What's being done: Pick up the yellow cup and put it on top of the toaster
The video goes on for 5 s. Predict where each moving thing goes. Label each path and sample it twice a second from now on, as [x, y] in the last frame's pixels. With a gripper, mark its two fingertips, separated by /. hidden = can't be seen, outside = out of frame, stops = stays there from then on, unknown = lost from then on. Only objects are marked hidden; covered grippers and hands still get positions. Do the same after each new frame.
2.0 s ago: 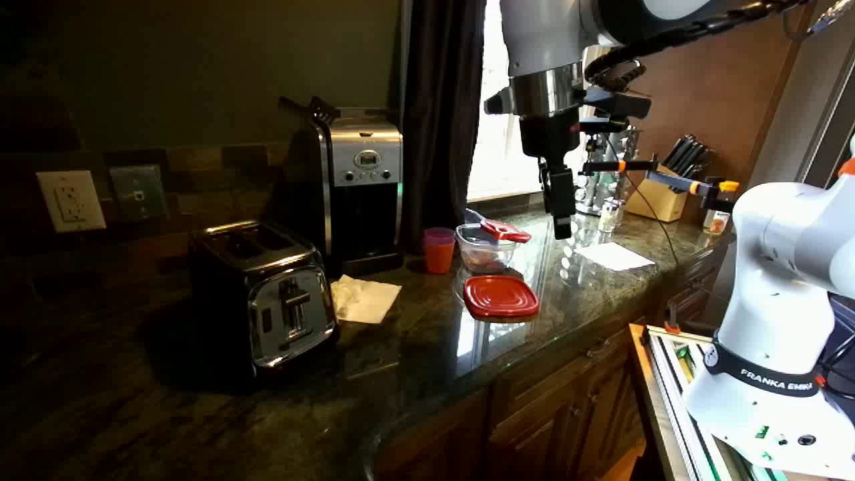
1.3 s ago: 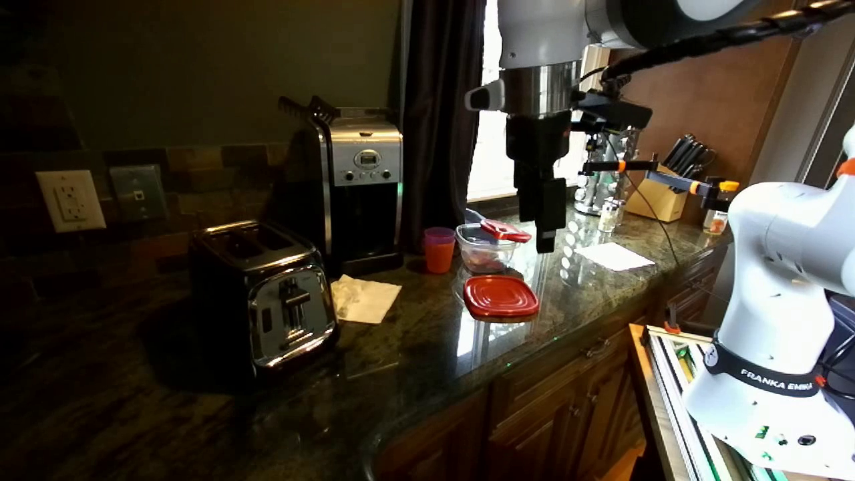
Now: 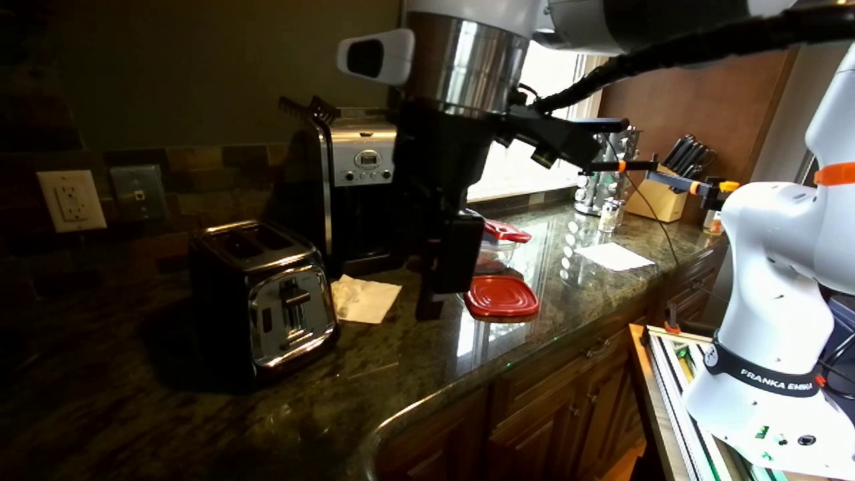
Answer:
gripper: [397, 260]/[424, 313] [255, 367]/[282, 470] [212, 408]/outside [113, 477]/outside outside outside outside outside outside outside outside

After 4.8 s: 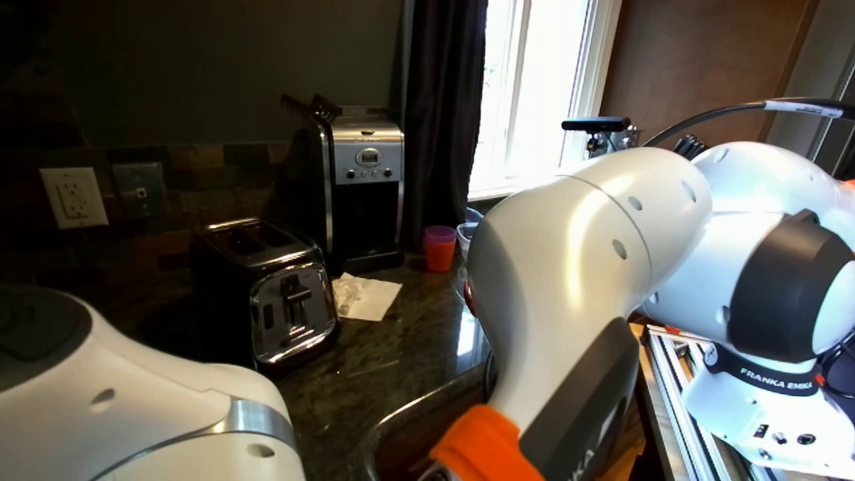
yellow cup: hidden hidden hidden hidden hidden hidden hidden [60, 210] [41, 206] hidden [31, 210]
gripper: outside outside outside outside outside outside outside [45, 222]/outside [120, 217]/[43, 213] [18, 219]/outside [50, 239]/outside

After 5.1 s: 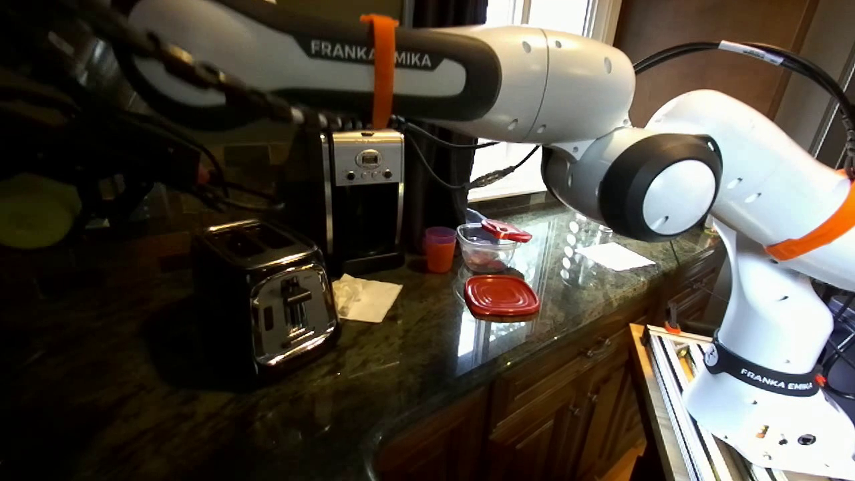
yellow cup: [31, 210] [97, 177] [135, 178] [170, 181] [206, 184] [221, 186] [237, 187] [245, 185] [263, 191] [277, 213] [270, 219]
gripper: [69, 235]/outside [129, 203]/[58, 178] [127, 197]/[57, 170] [176, 210]/[110, 198] [239, 197]/[189, 195] [267, 199]/[223, 201] [264, 202]/[218, 201] [267, 199]/[222, 193] [277, 205]/[240, 196] [293, 228]/[259, 220] [288, 231]/[252, 224]

